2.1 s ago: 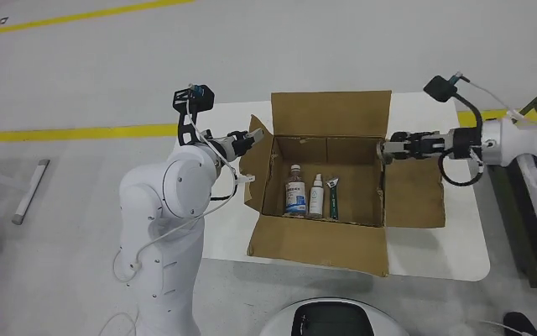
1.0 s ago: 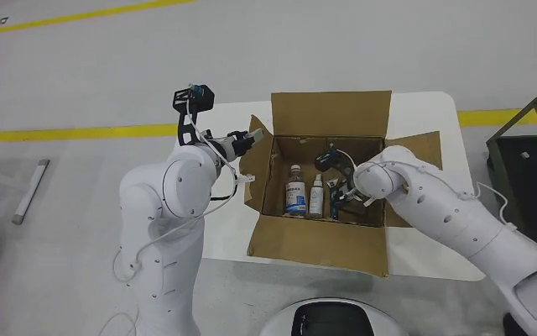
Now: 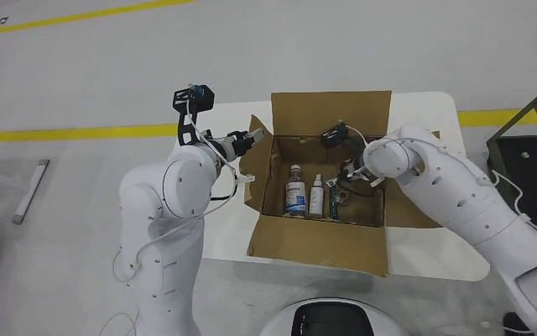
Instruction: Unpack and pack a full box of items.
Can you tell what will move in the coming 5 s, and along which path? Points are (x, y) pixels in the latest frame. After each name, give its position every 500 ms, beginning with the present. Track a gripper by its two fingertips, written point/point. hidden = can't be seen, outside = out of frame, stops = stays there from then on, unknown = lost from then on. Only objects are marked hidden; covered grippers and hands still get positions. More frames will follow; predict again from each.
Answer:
robot's left gripper: (209, 142)/(265, 134) (209, 142)/(265, 134) (209, 142)/(265, 134) (209, 142)/(265, 134) (210, 142)/(265, 134) (208, 143)/(262, 134) (195, 149)/(245, 145) (235, 169)/(235, 169) (270, 167)/(270, 167) (281, 176)/(281, 177) (259, 167)/(293, 179)
robot's right gripper: (335, 179)/(345, 173) (434, 101)/(435, 101) (454, 140)/(454, 141) (433, 153)/(433, 153) (383, 161)/(383, 161) (353, 186)/(353, 186) (408, 117)/(409, 117) (429, 111)/(430, 111) (397, 96)/(398, 96) (382, 96)/(382, 96) (381, 99)/(381, 99)

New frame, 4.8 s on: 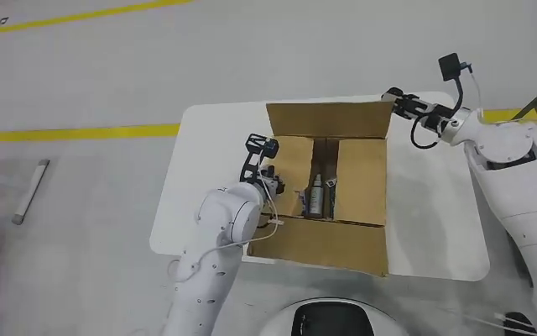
robot's left gripper: (271, 174)/(282, 177) (230, 172)/(280, 183) (207, 177)/(257, 178) (213, 177)/(263, 185) (179, 205)/(229, 218) (207, 223)/(251, 247) (227, 202)/(270, 230) (232, 180)/(278, 197) (233, 179)/(278, 193) (224, 172)/(271, 184) (213, 177)/(260, 188)
robot's right gripper: (380, 96)/(380, 96) (374, 108)/(374, 108) (355, 146)/(355, 146) (348, 158)/(349, 158) (347, 161)/(347, 161) (346, 158)/(347, 158) (352, 151)/(352, 151) (366, 129)/(366, 129) (340, 162)/(341, 162) (337, 163)/(337, 162) (337, 165)/(337, 165)

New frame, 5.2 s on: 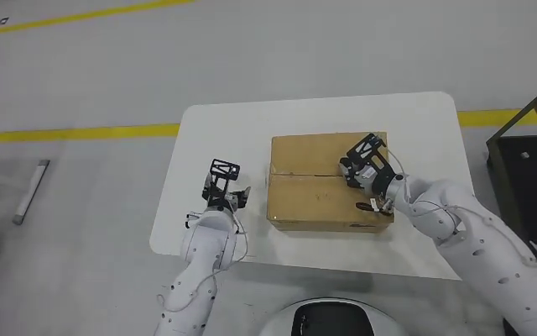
clear tape strip: (256, 182) (256, 182) (257, 181) (260, 172) (266, 159) (272, 150) (271, 150) (263, 152) stops
robot's left gripper: (206, 178)/(252, 191) (208, 180)/(252, 194) (227, 172)/(268, 191) (226, 164)/(270, 178) (222, 158)/(269, 169) (233, 148)/(281, 160) (239, 141)/(288, 157) (186, 151)/(237, 163) (203, 158)/(252, 159) (230, 152)/(271, 146) (243, 154)/(276, 143)
robot's right gripper: (338, 166)/(338, 165) (339, 167)/(339, 166) (339, 167)/(339, 167) (338, 165)/(339, 165) (338, 164)/(338, 163) (339, 163)/(339, 162) (345, 152)/(345, 152) (344, 156)/(344, 156) stops

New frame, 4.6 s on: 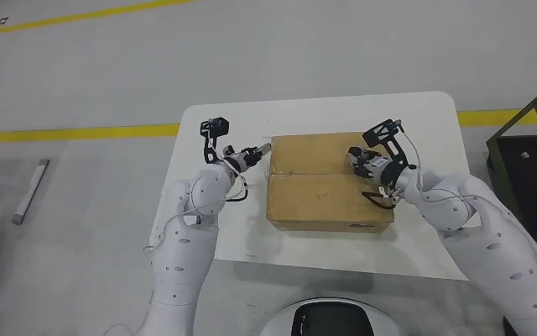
clear tape strip: (263, 152) (262, 153) (261, 153) (260, 154) (254, 155) (254, 162) (256, 166) (256, 166) (256, 166) (260, 167) (263, 168)
robot's left gripper: (232, 154)/(272, 147) (245, 154)/(274, 145) (258, 150)/(258, 150) (249, 148)/(250, 147) (239, 150)/(240, 150) (221, 153)/(249, 153) (197, 157)/(245, 171) (198, 161)/(246, 176) (222, 175)/(263, 198) (232, 170)/(272, 192) (236, 164)/(277, 184)

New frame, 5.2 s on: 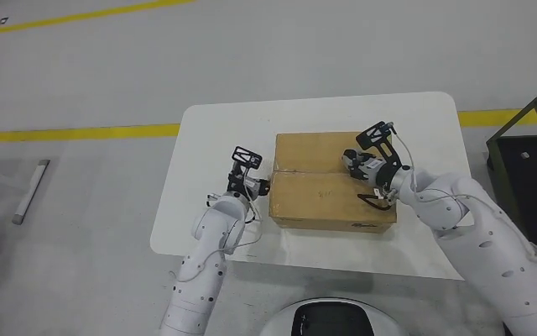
clear tape strip: (265, 168) (264, 165) (264, 161) (268, 161) (268, 159) (268, 159) (265, 160) (262, 162) (260, 164) (262, 162) (274, 154)
robot's left gripper: (237, 161)/(279, 180) (235, 156)/(279, 173) (232, 152)/(277, 167) (233, 149)/(278, 164) (230, 146)/(276, 159) (225, 145)/(271, 157) (244, 148)/(273, 159) (257, 153)/(258, 153) (247, 153)/(248, 153) (250, 150)/(251, 150) (248, 139)/(283, 153)
robot's right gripper: (341, 158)/(341, 158) (340, 159)/(341, 159) (341, 155)/(341, 155) (332, 166)/(333, 166) stops

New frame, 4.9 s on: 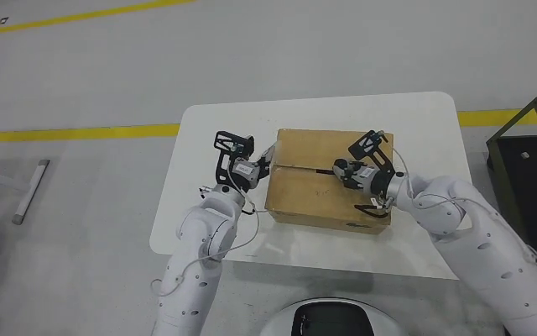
clear tape strip: (269, 155) (290, 154) (303, 162) (311, 165) stops
robot's left gripper: (251, 141)/(276, 150) (257, 130)/(306, 155) (293, 136)/(339, 169) (330, 142)/(375, 182) (299, 132)/(351, 162) (261, 145)/(310, 165) (269, 142)/(316, 166) (267, 139)/(314, 164) (284, 139)/(328, 168) (307, 140)/(351, 174) (335, 141)/(378, 179)
robot's right gripper: (331, 168)/(331, 168) (351, 153)/(351, 152) (388, 141)/(389, 141) (422, 145)/(423, 145) (413, 144)/(435, 139) (398, 147)/(434, 138) (399, 147)/(436, 140) (396, 144)/(432, 138) (403, 142)/(439, 136) (418, 142)/(455, 138) (437, 147)/(473, 145)

